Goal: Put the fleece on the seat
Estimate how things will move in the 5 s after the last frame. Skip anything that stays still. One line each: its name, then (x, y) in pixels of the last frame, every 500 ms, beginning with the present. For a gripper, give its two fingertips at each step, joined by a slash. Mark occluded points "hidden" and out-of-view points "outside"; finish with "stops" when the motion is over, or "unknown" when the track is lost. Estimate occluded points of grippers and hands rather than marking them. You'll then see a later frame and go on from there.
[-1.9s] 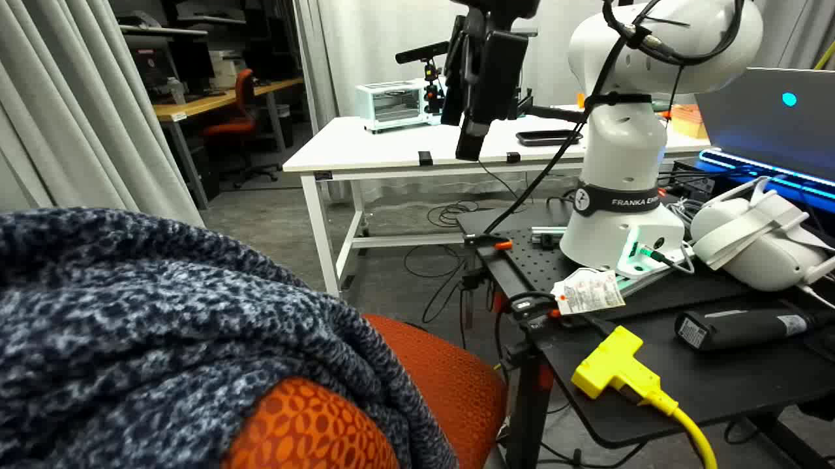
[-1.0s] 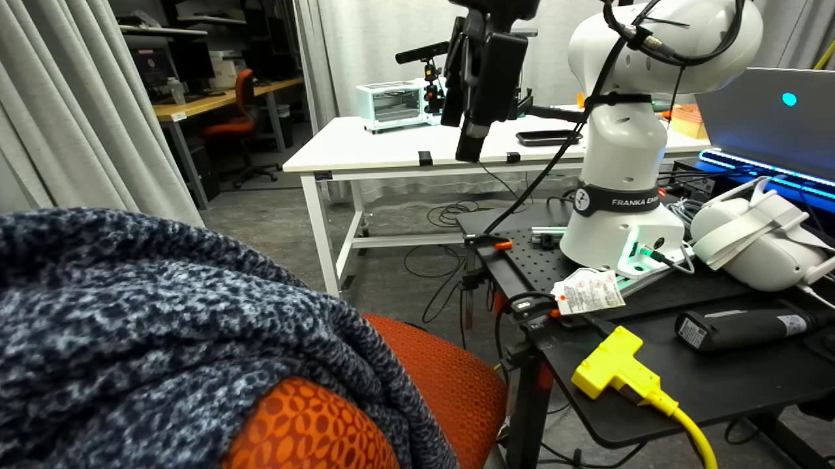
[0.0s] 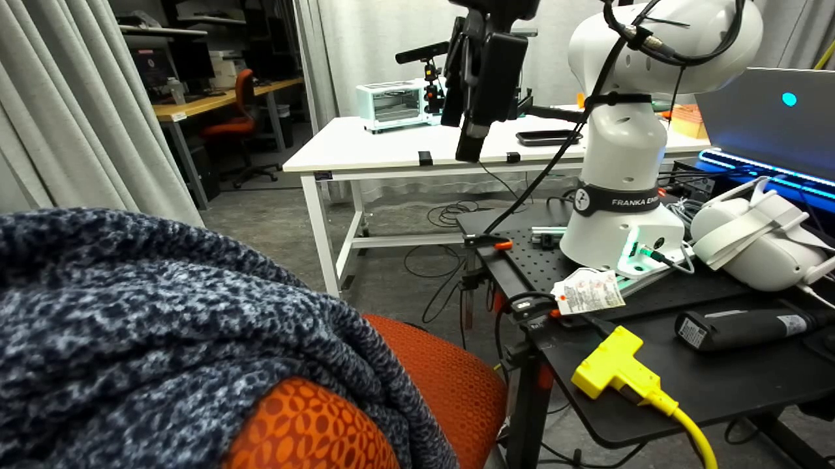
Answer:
gripper: (448, 124)/(464, 156) (448, 124)/(464, 156) (433, 124)/(449, 159) (377, 116)/(392, 156) (225, 123)/(223, 170) (178, 142)/(169, 197) (171, 146)/(164, 203) (24, 155)/(10, 232) outside outside outside

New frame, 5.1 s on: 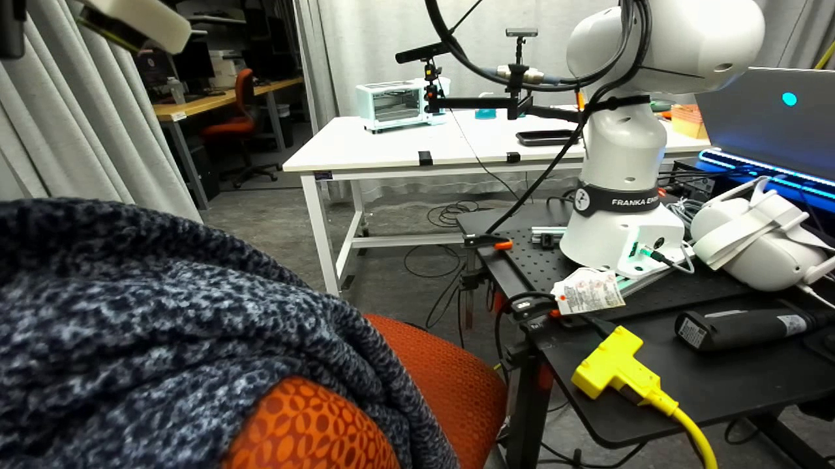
blue speckled fleece: (176, 337) (169, 312) (208, 276) (295, 260) (335, 284) (340, 311) (349, 366) (360, 384) stops
gripper: outside outside outside outside (285, 43)/(285, 43) (269, 96)/(270, 96) (247, 140)/(250, 144) (236, 115)/(247, 124) (193, 62)/(203, 69) (195, 68)/(205, 76) (195, 68)/(205, 76)

